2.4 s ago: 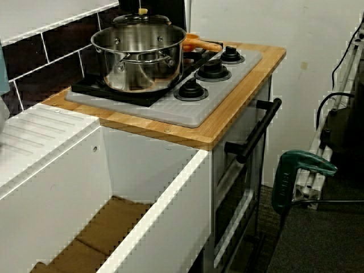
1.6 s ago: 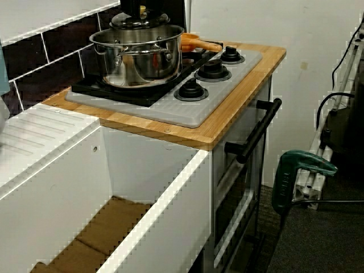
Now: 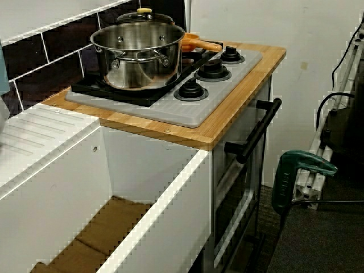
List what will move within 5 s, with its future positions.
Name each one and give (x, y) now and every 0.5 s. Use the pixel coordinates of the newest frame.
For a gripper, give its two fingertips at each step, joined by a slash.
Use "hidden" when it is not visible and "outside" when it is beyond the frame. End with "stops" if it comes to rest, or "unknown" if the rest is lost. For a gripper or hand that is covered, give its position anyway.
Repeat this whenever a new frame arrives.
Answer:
orange frying pan: (184, 43) (184, 43) (184, 43) (184, 43) (184, 43) (184, 43) (184, 43) (186, 41) (188, 38) (190, 33) (193, 28)
black robot gripper: outside outside (201, 15)/(222, 8) (197, 30)/(218, 22) (194, 44)/(213, 36) (193, 53)/(212, 44) (193, 58)/(213, 49) (200, 55)/(215, 47) (205, 51)/(217, 44) (208, 46)/(219, 40) (212, 42)/(221, 35)

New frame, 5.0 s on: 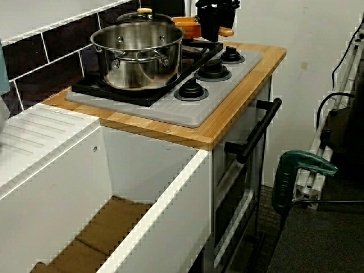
orange frying pan: (193, 28) hidden hidden hidden hidden hidden hidden hidden (111, 5) (113, 11) (114, 18)
black robot gripper: (212, 42)/(221, 35) outside outside outside outside outside outside outside (143, 23)/(153, 15) (144, 30)/(155, 22) (146, 37)/(156, 29)

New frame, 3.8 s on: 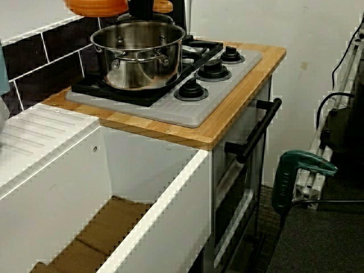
orange frying pan: (111, 2) (112, 9) (113, 15) (115, 22) (118, 28) (121, 32) stops
glass lid with yellow knob: (144, 20) (144, 20) (144, 20) (144, 20) (153, 31) (161, 42) stops
black robot gripper: (142, 20)/(152, 13) (144, 27)/(154, 19) (145, 34)/(156, 26) (146, 41)/(157, 33) (147, 45)/(162, 35) (148, 46)/(167, 34) (149, 33)/(170, 23) (151, 21)/(173, 12) (151, 13)/(175, 6) outside outside

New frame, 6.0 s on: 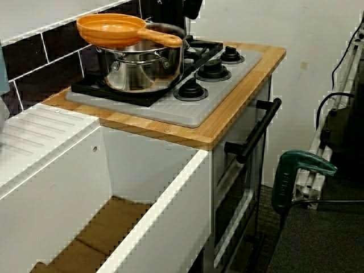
glass lid with yellow knob: (162, 43) (162, 43) (162, 43) (162, 43) (162, 43) (162, 43) (162, 43) (162, 43) (162, 43) (163, 41) (166, 33)
black robot gripper: (172, 26)/(192, 18) (162, 34)/(182, 26) (158, 39)/(178, 31) (156, 42)/(176, 34) (154, 42)/(174, 35) (153, 43)/(172, 35) (154, 43)/(171, 36) (156, 43)/(170, 36) (158, 42)/(169, 36) (160, 39)/(168, 34) (162, 32)/(172, 27)

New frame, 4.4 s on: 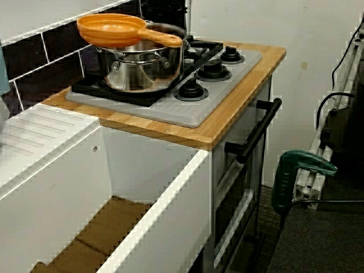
glass lid with yellow knob: (162, 43) (166, 34) (169, 26) (169, 16) (167, 5) hidden hidden hidden hidden hidden (114, 2)
black robot gripper: (159, 41)/(168, 36) (161, 33)/(171, 28) (164, 26)/(174, 21) outside outside outside outside outside outside outside outside

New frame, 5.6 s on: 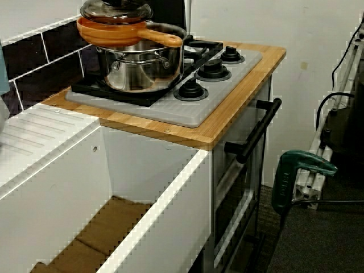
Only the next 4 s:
black robot gripper: (113, 6)/(122, 1) (112, 6)/(122, 1) (110, 7)/(122, 1) (109, 8)/(123, 1) (107, 9)/(125, 1) (106, 10)/(126, 2) outside outside outside

